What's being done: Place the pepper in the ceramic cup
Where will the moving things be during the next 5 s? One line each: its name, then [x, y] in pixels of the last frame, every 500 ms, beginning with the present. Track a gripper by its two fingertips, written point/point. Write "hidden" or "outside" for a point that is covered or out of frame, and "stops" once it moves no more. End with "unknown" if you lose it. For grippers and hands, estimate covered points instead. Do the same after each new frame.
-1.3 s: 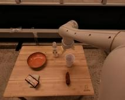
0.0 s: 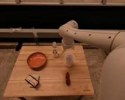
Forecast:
dark red pepper: [68, 79] [68, 79] [68, 79] [68, 79] [68, 79] [70, 79] [73, 79] [81, 82] stops
robot's right gripper: [72, 50]/[61, 56] [73, 52]/[61, 57] [74, 63]/[61, 69] [73, 71]/[61, 76] [73, 74]/[62, 77] [72, 75]/[64, 78] [70, 75]/[69, 76] [72, 73]/[71, 73] [76, 73]/[69, 74] [84, 76]/[73, 76] [88, 80]/[77, 78]

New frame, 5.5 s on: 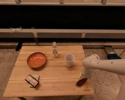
dark red pepper: [82, 82] [81, 82] [81, 82] [82, 83] [83, 83] [82, 81] [81, 74] [79, 63] [73, 54] [69, 52] [68, 52]
robot's right gripper: [89, 82]/[78, 79] [88, 82]/[77, 80] [87, 82]/[76, 80] [85, 82]/[77, 80] [82, 81]/[81, 81] [81, 79]/[80, 79] [79, 71]/[78, 71] [76, 59]/[76, 59] [70, 50]/[69, 50] [65, 49]/[63, 49] [70, 48]/[61, 51]

